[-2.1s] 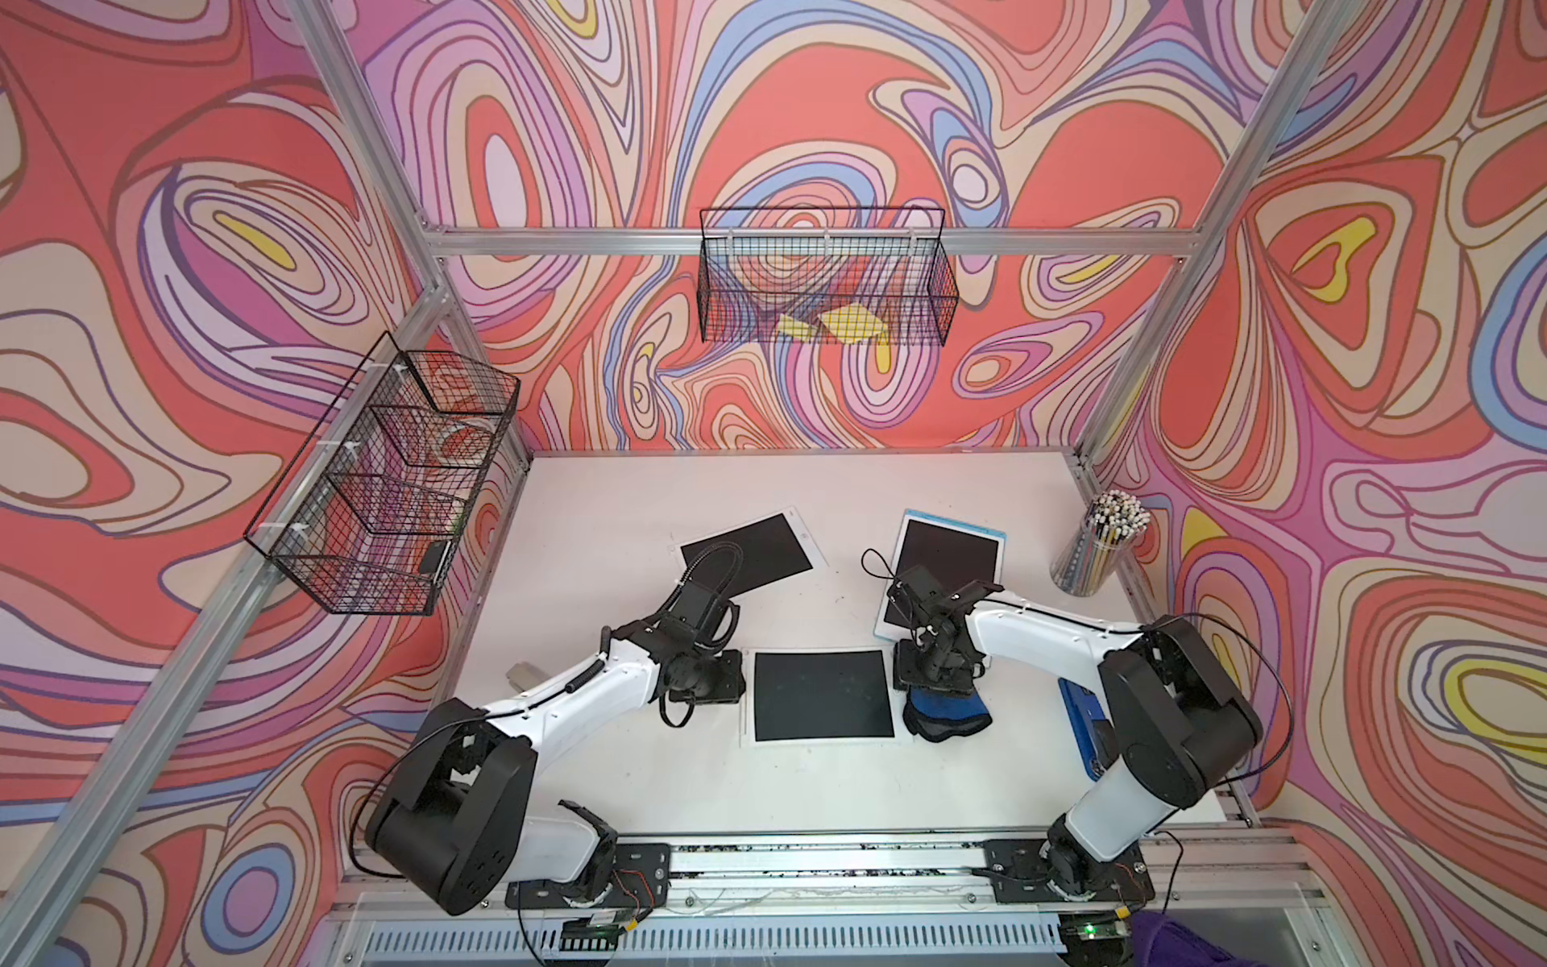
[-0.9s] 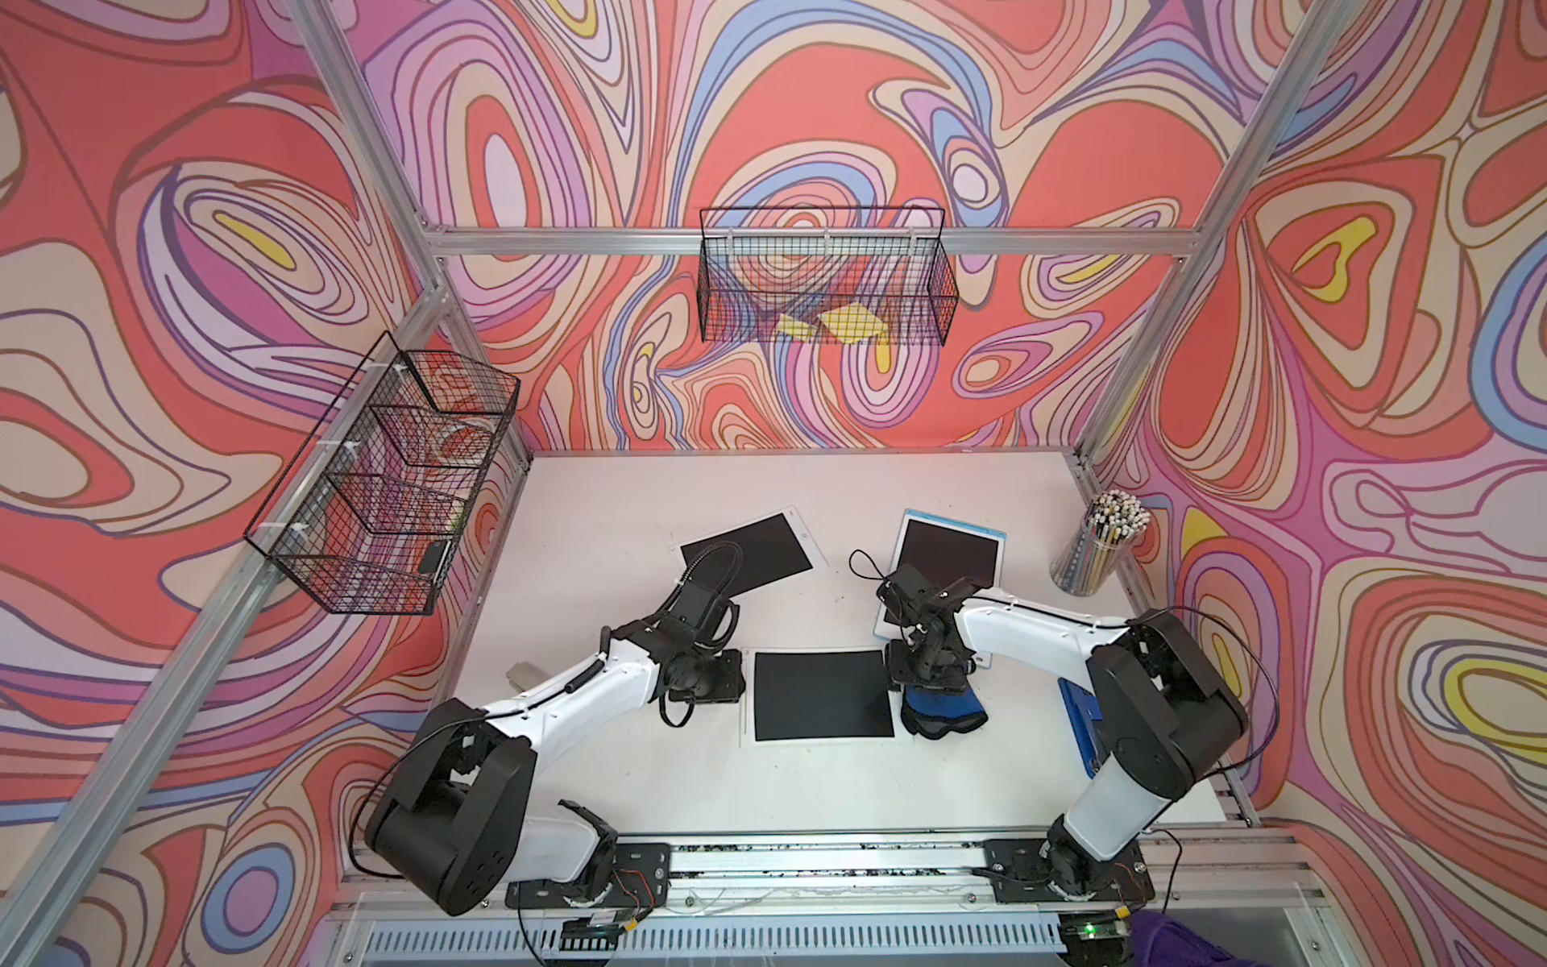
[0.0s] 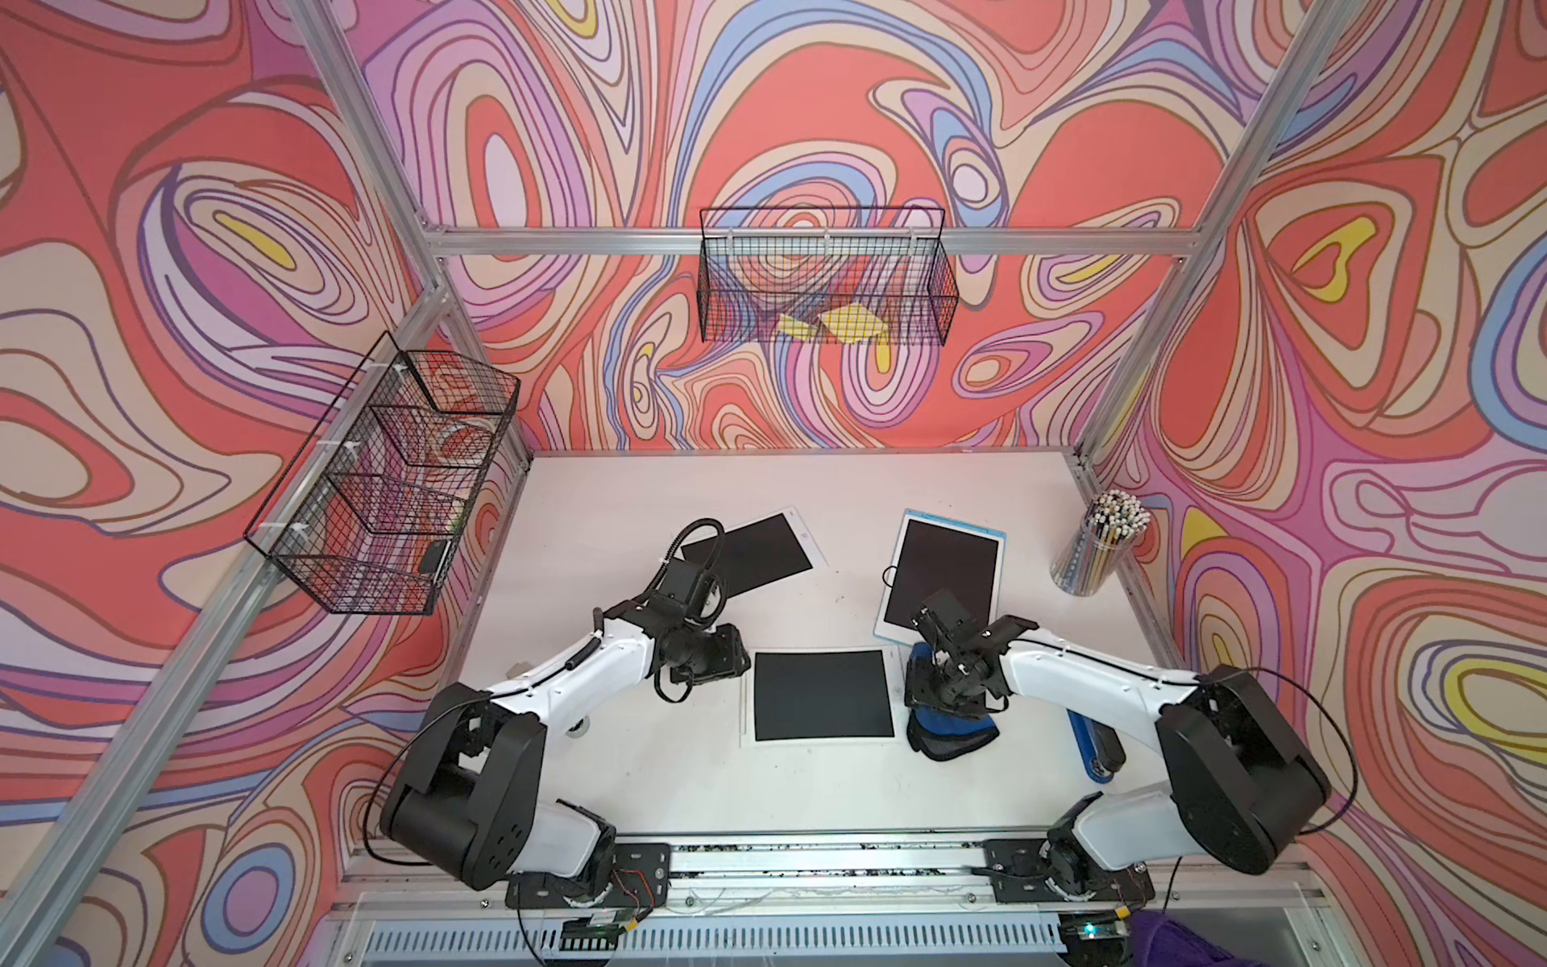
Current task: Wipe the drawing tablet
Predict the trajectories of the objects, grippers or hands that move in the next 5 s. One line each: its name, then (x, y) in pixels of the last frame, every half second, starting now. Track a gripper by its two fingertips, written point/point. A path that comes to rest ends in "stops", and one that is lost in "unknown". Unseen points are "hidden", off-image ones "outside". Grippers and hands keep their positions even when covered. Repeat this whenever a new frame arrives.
blue cloth with black trim: (952, 706) (958, 713) (960, 713) (960, 713) (960, 713) (960, 713) (960, 713) (960, 713) (960, 713) (951, 715) (926, 666)
white drawing tablet: (749, 558) (749, 558) (749, 558) (749, 561) (752, 561) (754, 571) (767, 595) (780, 619) stops
robot's left gripper: (726, 669)/(749, 664) (788, 592)/(810, 587) (821, 580)/(841, 574) (688, 551)/(707, 537) (676, 572)/(696, 558) (686, 583)/(705, 569) (705, 623)/(725, 611) (708, 637)/(730, 626) (702, 642)/(725, 631) stops
robot's right gripper: (907, 699)/(944, 707) (924, 646)/(965, 659) (888, 581)/(919, 594) (813, 526)/(839, 537) (799, 526)/(823, 538) (799, 554)/(822, 565) (825, 618)/(850, 630) (876, 614)/(916, 625) (942, 705)/(988, 721) (929, 710)/(973, 723) (941, 696)/(944, 697)

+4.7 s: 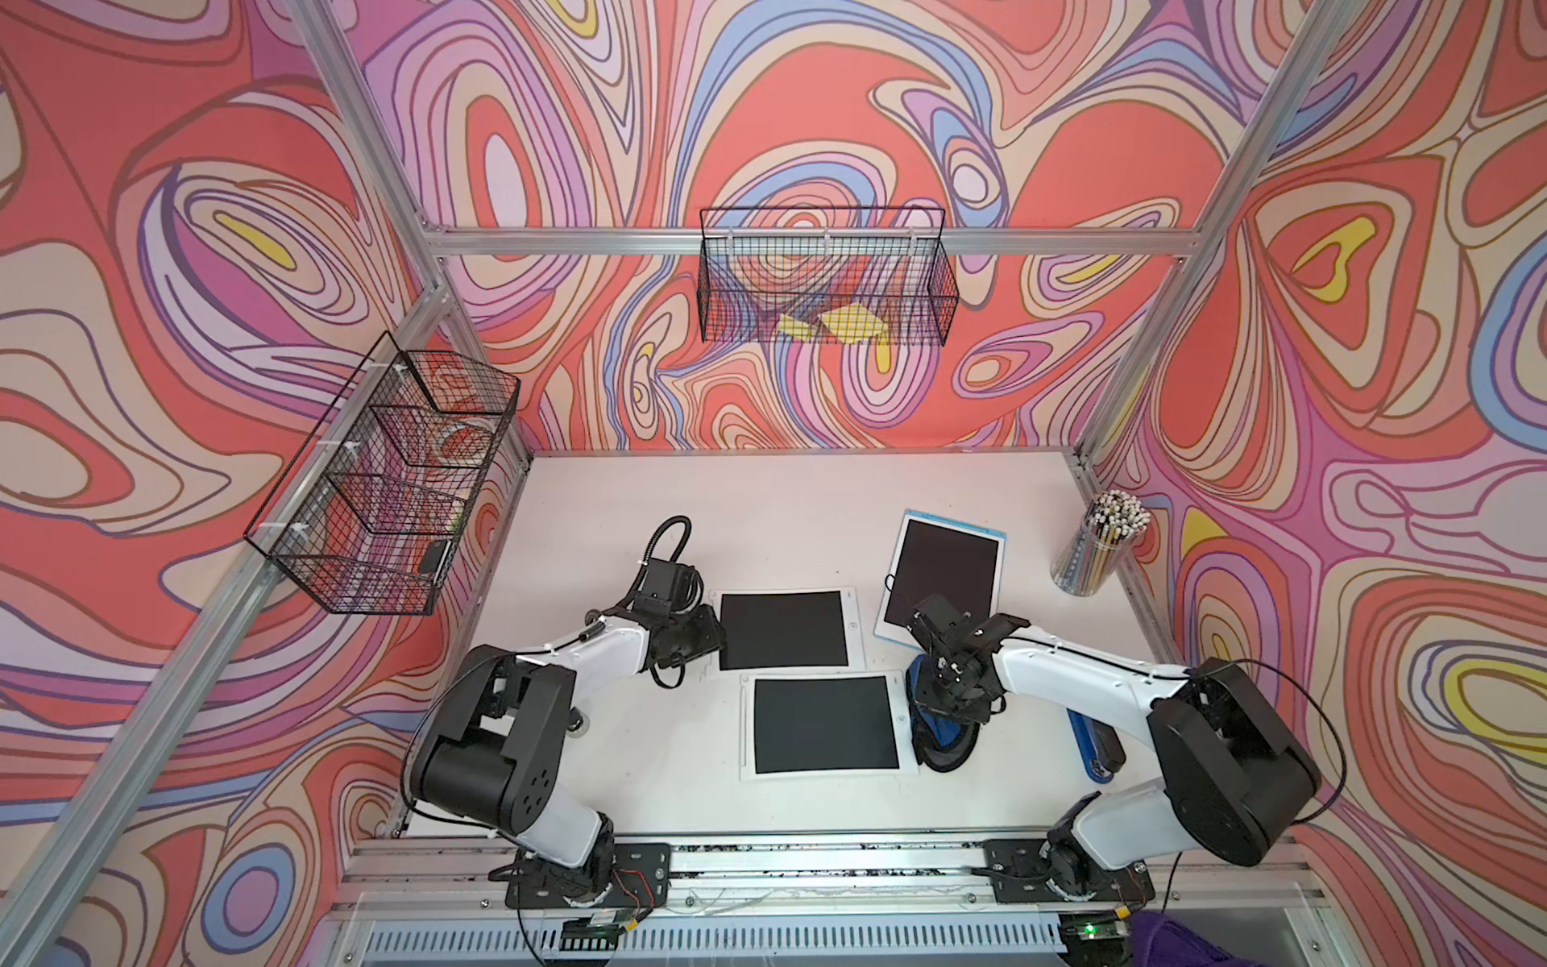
blue cloth with black trim: (945, 716) (914, 633) (867, 625) (819, 619) (771, 619) (825, 609) (795, 617) (793, 617) (797, 614) (803, 614) (807, 623)
robot's right gripper: (932, 710)/(944, 713) (905, 621)/(908, 621) (828, 597)/(831, 598) (825, 620)/(827, 620) (759, 620)/(762, 620) (834, 611)/(836, 612) (782, 618)/(785, 619) (806, 615)/(809, 615) (838, 622)/(841, 622) (778, 618)/(780, 618) (844, 616)/(846, 617)

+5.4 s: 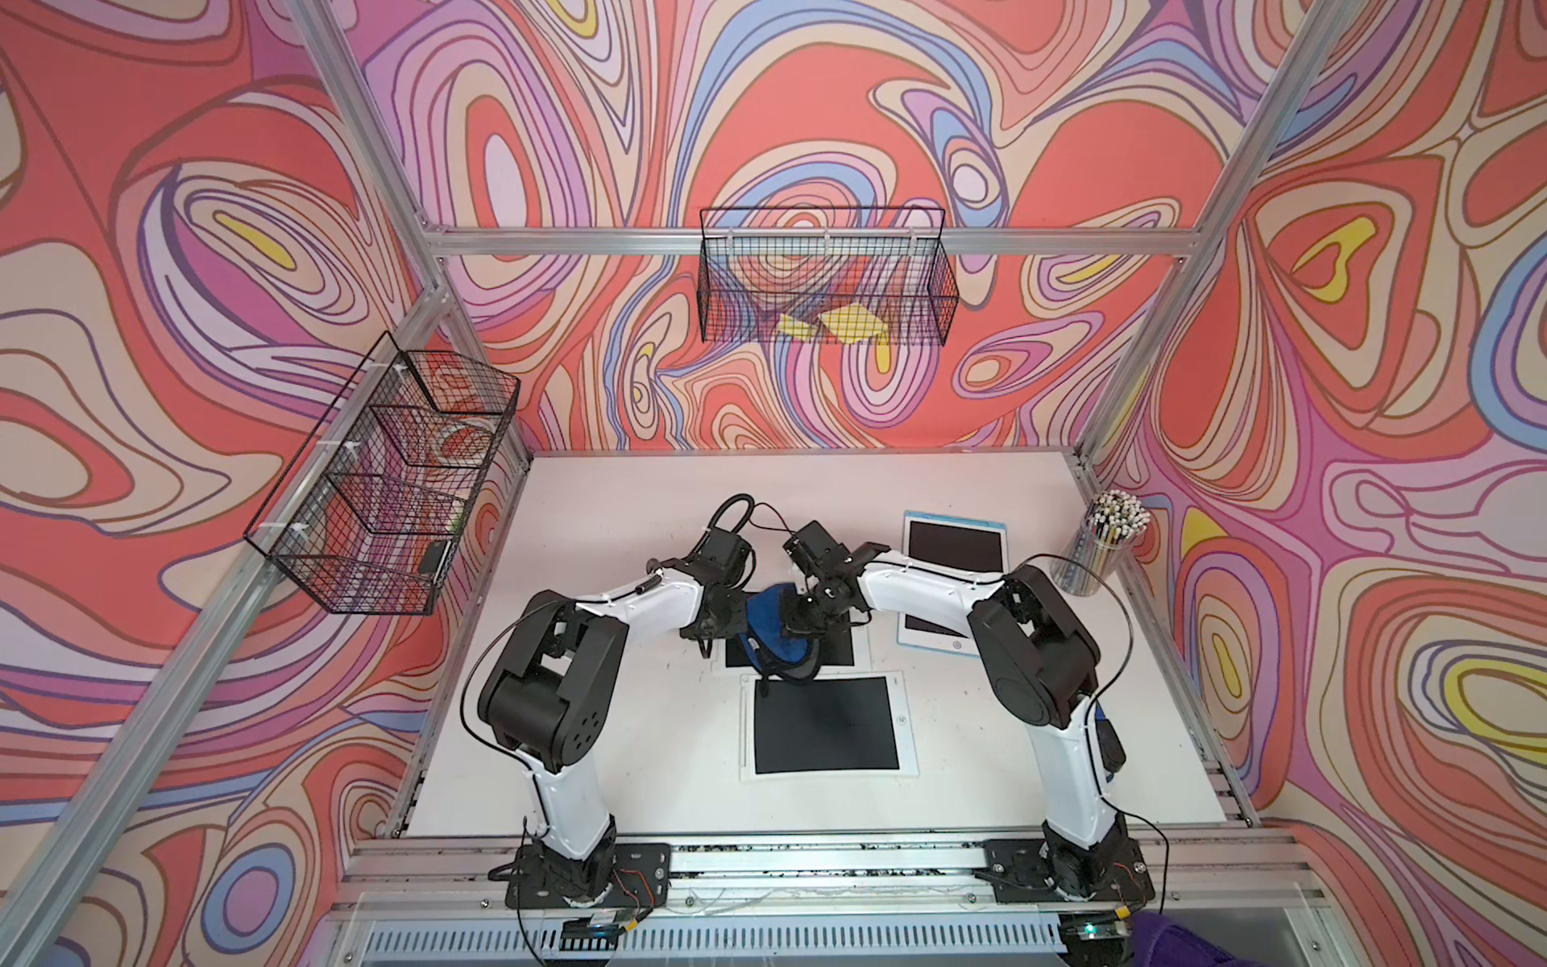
blue cloth with black trim: (778, 631) (809, 625) (799, 625) (783, 626) (794, 622) (781, 626) (870, 649) (953, 688) (964, 723) stops
robot's right gripper: (785, 633)/(788, 633) (767, 638)/(769, 639) (808, 619)/(810, 621) (785, 628)/(787, 630) (785, 620)/(787, 621) (788, 628)/(790, 630) (855, 636)/(858, 637) (960, 689)/(963, 691) (934, 639)/(969, 650) (868, 614)/(889, 620) (854, 613)/(877, 619)

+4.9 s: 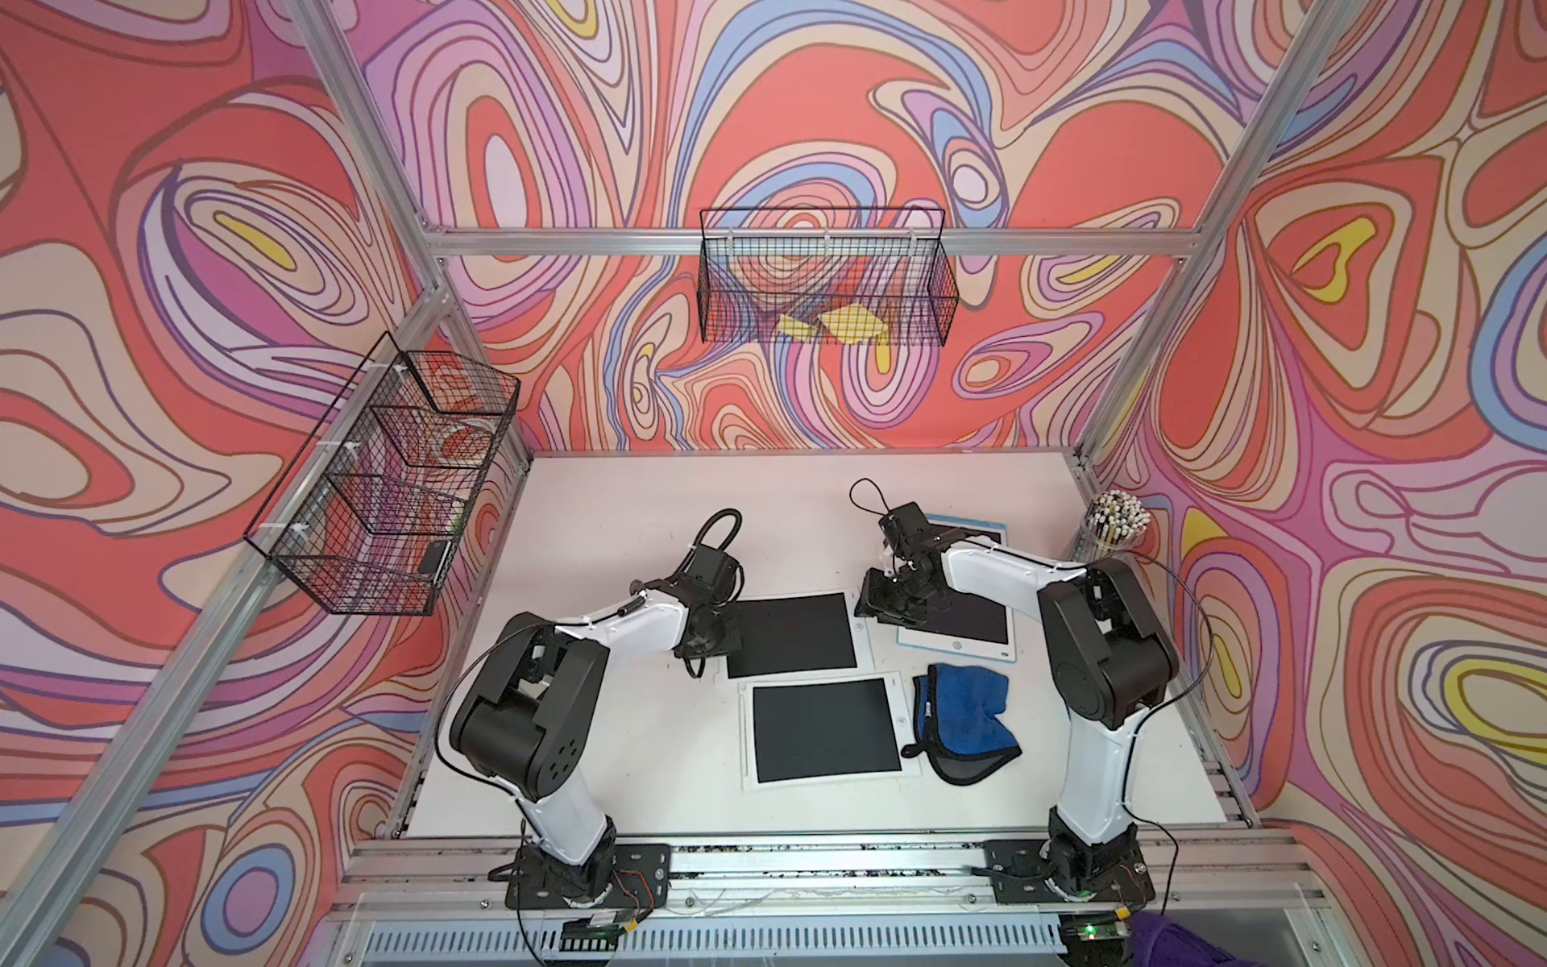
robot's left gripper: (719, 645)/(726, 644) (719, 645)/(726, 644) (719, 645)/(726, 644) (719, 645)/(726, 644) (719, 646)/(726, 645) (719, 648)/(727, 647) (719, 652)/(727, 651) (718, 656)/(726, 654) (718, 657)/(726, 655) (719, 658)/(726, 656) (681, 667)/(701, 660)

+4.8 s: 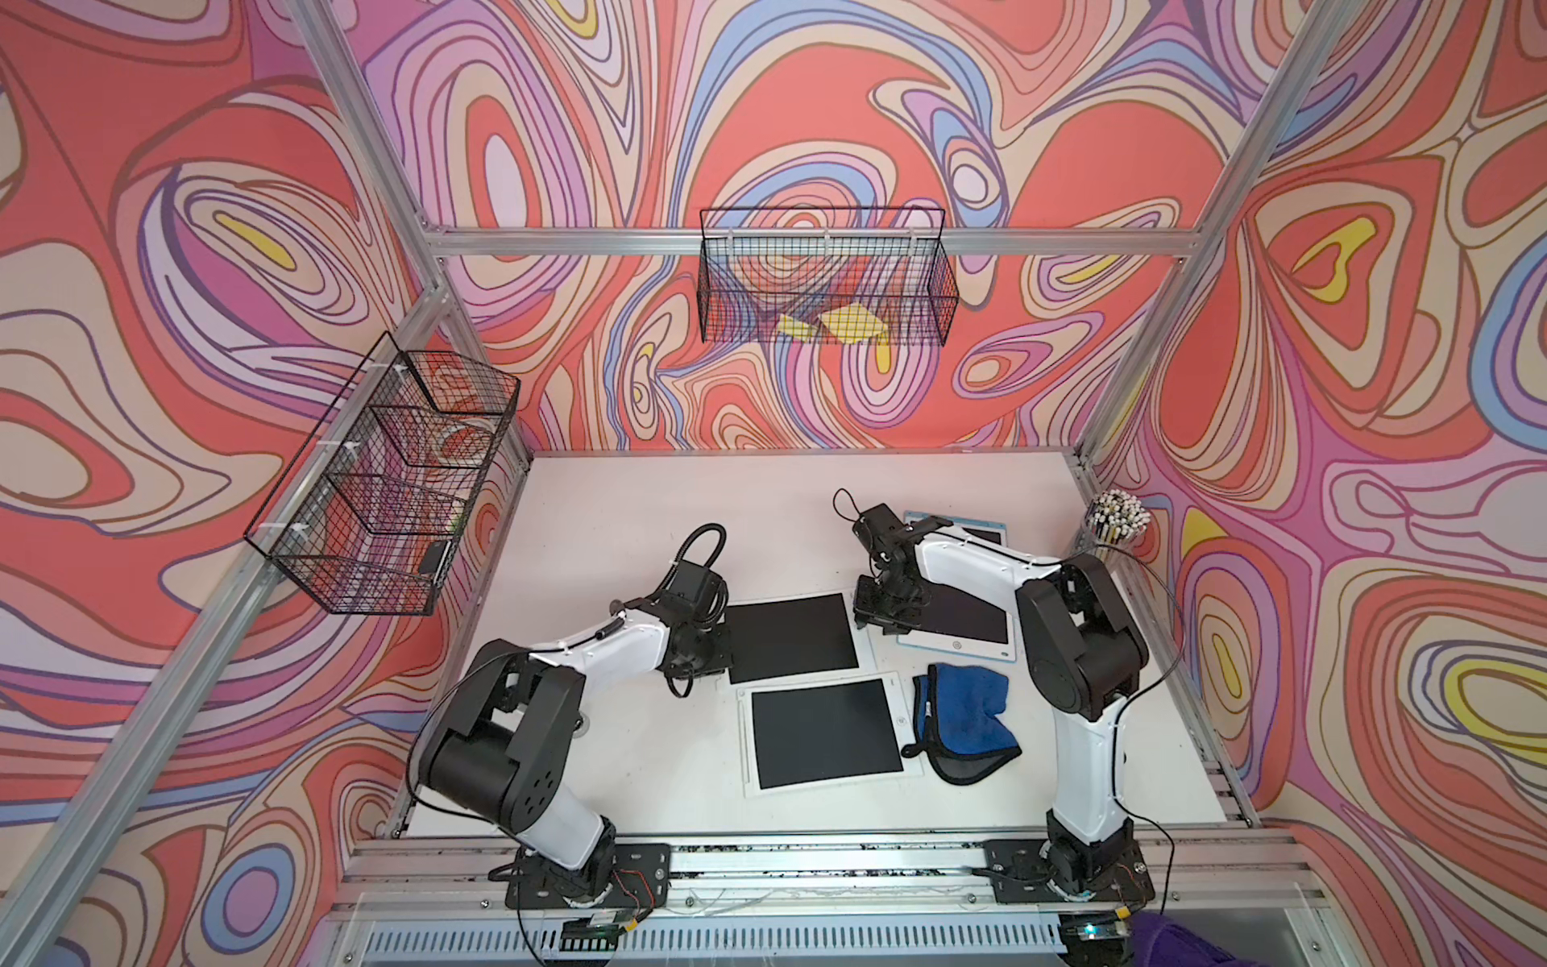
blue cloth with black trim: (964, 723) (964, 723) (964, 723) (964, 723) (964, 725) (972, 699) (1016, 647) (1041, 630) (1039, 638) (1020, 632) (973, 627)
white drawing tablet: (793, 636) (793, 636) (793, 636) (793, 636) (793, 636) (793, 636) (793, 636) (793, 636) (793, 636) (793, 636) (756, 642)
blue-edged drawing tablet: (957, 583) (957, 583) (957, 583) (957, 583) (957, 583) (957, 583) (957, 583) (957, 583) (956, 583) (937, 579) (894, 580)
robot's left gripper: (712, 662)/(721, 660) (672, 639)/(694, 631) (752, 613)/(770, 608) (869, 629)/(885, 626) (879, 611)/(898, 609) (863, 609)/(883, 609) (885, 595)/(904, 593) (888, 596)/(906, 594) (884, 598)/(904, 597) (883, 596)/(903, 595) (839, 609)/(859, 608)
robot's right gripper: (859, 625)/(883, 632) (890, 586)/(913, 595) (925, 623)/(958, 633) (945, 684)/(980, 701) (945, 711)/(986, 726) (957, 714)/(961, 715) (1030, 597)/(1034, 600) (1040, 613)/(1044, 614) (1028, 621)/(1033, 622) (1005, 613)/(1010, 614) (953, 607)/(957, 607)

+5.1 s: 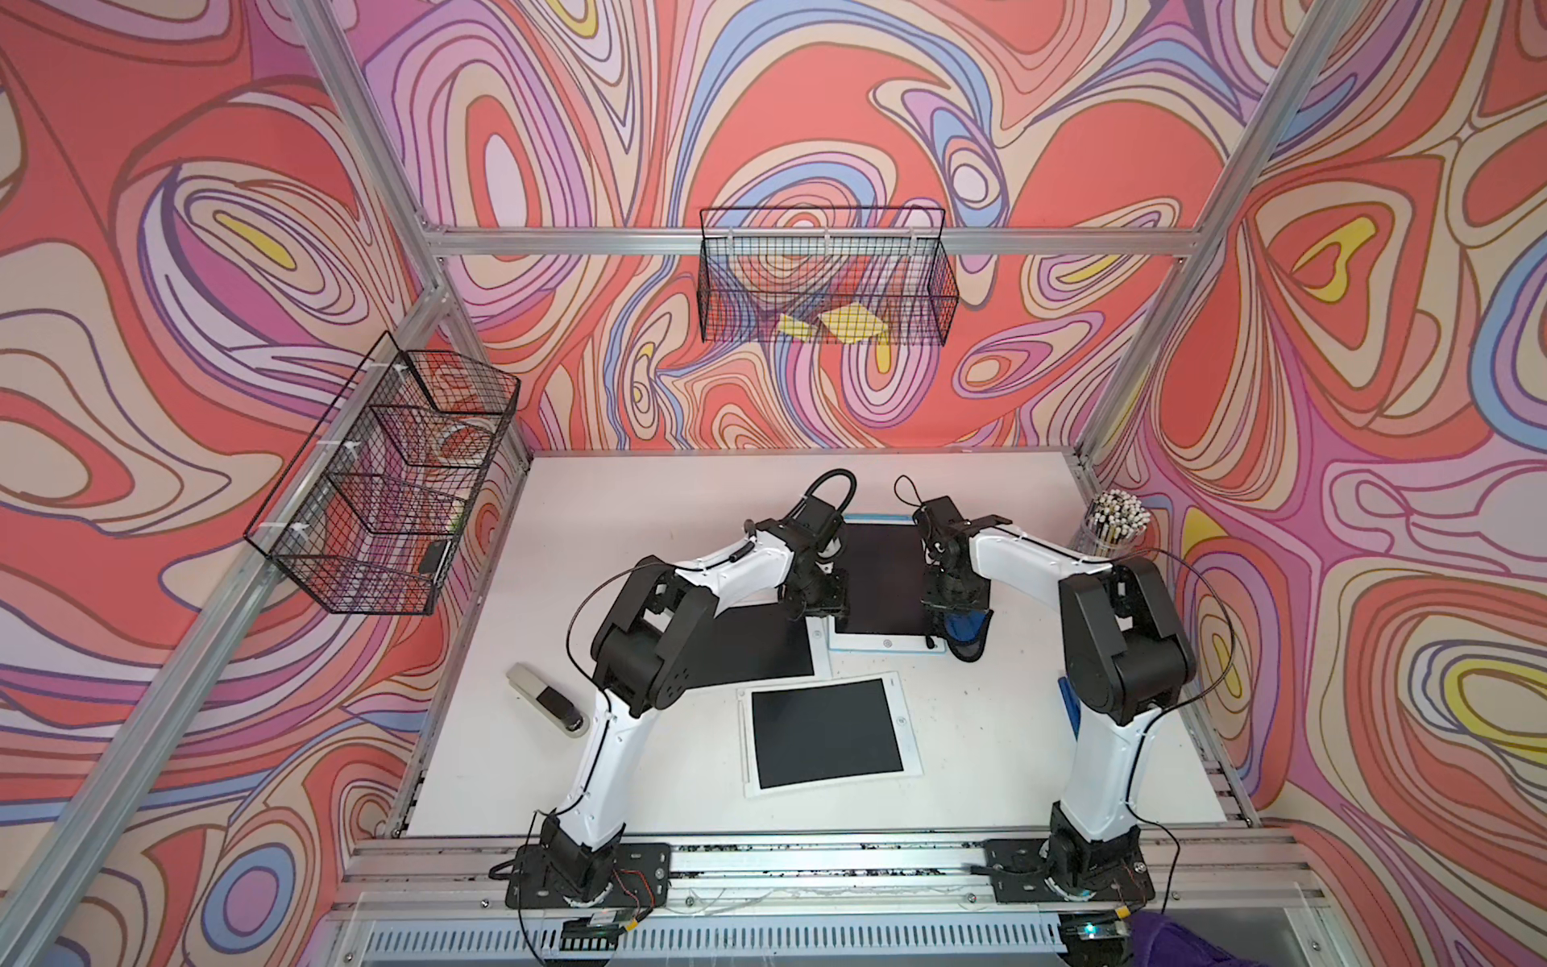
blue cloth with black trim: (962, 626) (941, 635) (882, 592) (865, 592) (861, 597) (845, 609) (868, 611) (855, 615) (841, 612) (858, 621) (847, 604)
white drawing tablet: (747, 643) (724, 645) stops
blue-edged drawing tablet: (885, 580) (864, 592) (856, 597) stops
robot's left gripper: (830, 614)/(851, 614) (805, 632)/(827, 632) (796, 578)/(816, 576) (794, 536)/(820, 538) (787, 530)/(815, 536) (799, 518)/(832, 530) (795, 519)/(825, 534) stops
robot's right gripper: (944, 608)/(949, 608) (918, 618)/(923, 619) (876, 569)/(881, 570) (861, 581)/(865, 581) (857, 594)/(861, 594) (839, 609)/(844, 610) (859, 610)/(863, 610) (836, 610)/(841, 611) (887, 602)/(892, 604) (827, 637)/(831, 638) (851, 594)/(855, 595)

